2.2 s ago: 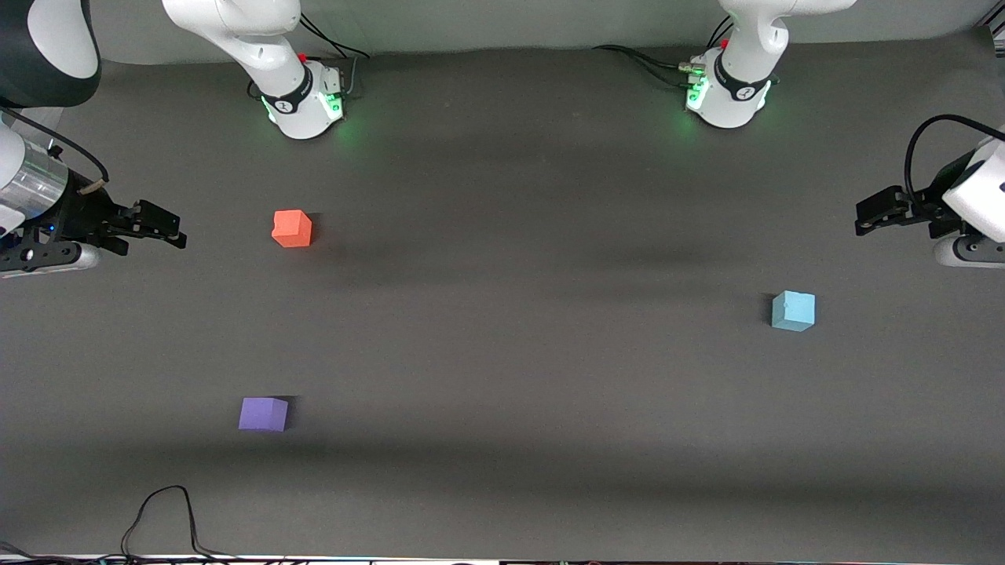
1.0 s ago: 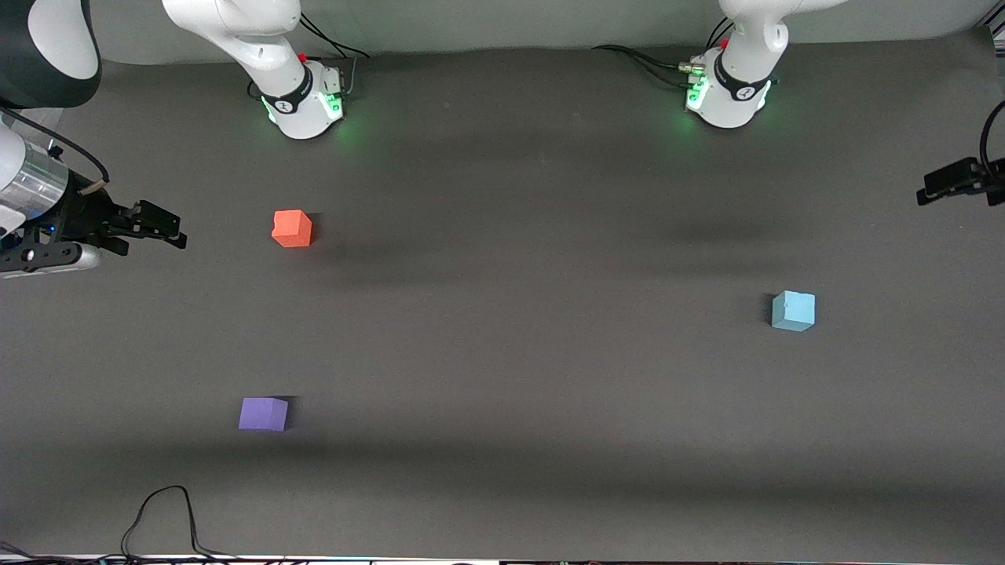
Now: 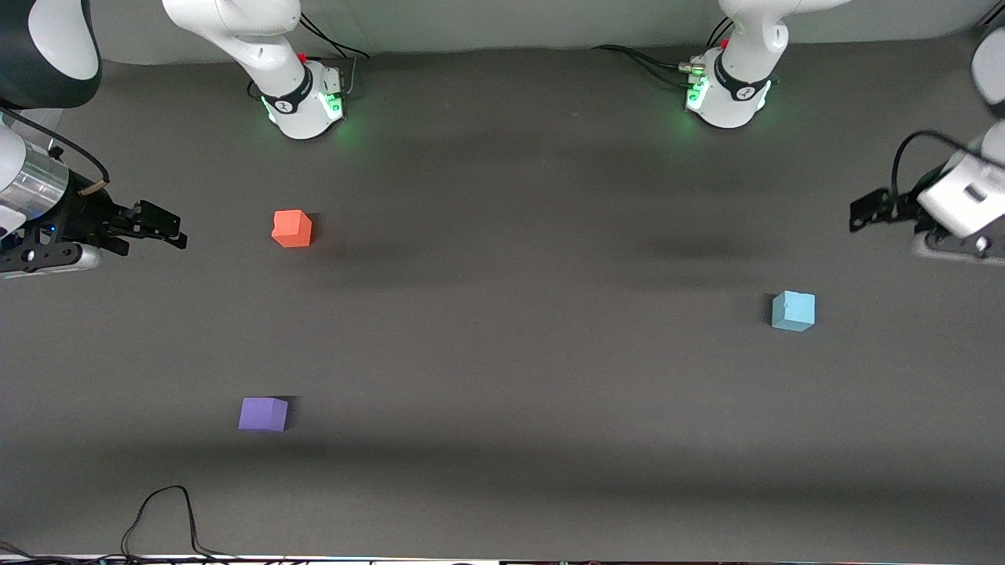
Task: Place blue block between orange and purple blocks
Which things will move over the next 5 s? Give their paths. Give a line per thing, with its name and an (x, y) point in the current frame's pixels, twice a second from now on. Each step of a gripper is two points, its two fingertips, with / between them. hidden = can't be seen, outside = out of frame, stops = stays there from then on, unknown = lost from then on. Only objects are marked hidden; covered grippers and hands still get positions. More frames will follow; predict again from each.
light blue block: (793, 311) (793, 311) (793, 311) (793, 311) (794, 311) (811, 309) (834, 304) hidden hidden hidden hidden
robot's left gripper: (854, 228)/(913, 234) (814, 295)/(865, 304) (788, 305)/(833, 314) (778, 309)/(822, 319) (782, 313)/(808, 319) (794, 313)/(821, 318) (831, 294)/(863, 296) (707, 290)/(739, 288) (527, 280)/(554, 279) (500, 283)/(524, 282) (493, 288)/(535, 285)

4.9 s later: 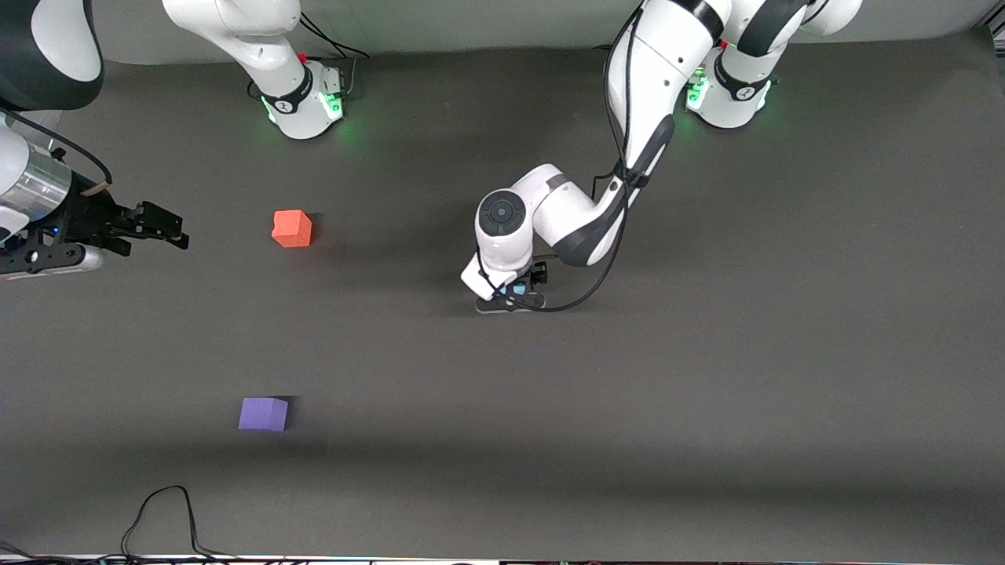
robot's left gripper: (493, 288)/(529, 285) (534, 282)/(582, 278) (748, 297)/(805, 296) (845, 262)/(909, 260) (856, 242)/(921, 239) (864, 236)/(931, 232) (860, 236)/(926, 233) stops
robot's right gripper: (132, 250)/(184, 243) (138, 251)/(191, 244) (165, 256)/(216, 247) (244, 264)/(295, 255) (419, 238)/(468, 229) (495, 271)/(537, 262) (483, 285)/(523, 278) (485, 287)/(526, 281) (490, 287)/(524, 282) (495, 289)/(517, 287) (457, 307)/(481, 305)

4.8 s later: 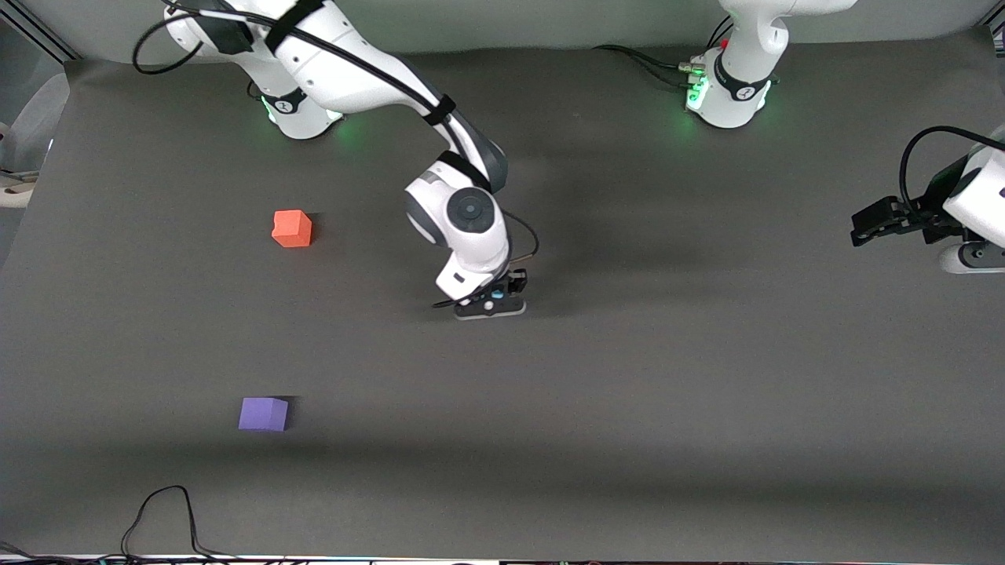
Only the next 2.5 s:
light blue block: hidden hidden (320, 329) (295, 321) (281, 316) (281, 317)
robot's right gripper: (481, 299)/(504, 296) (405, 323)/(431, 321) (288, 332)/(313, 331) (257, 322)/(279, 322) (270, 315)/(291, 315) (255, 318)/(294, 318)

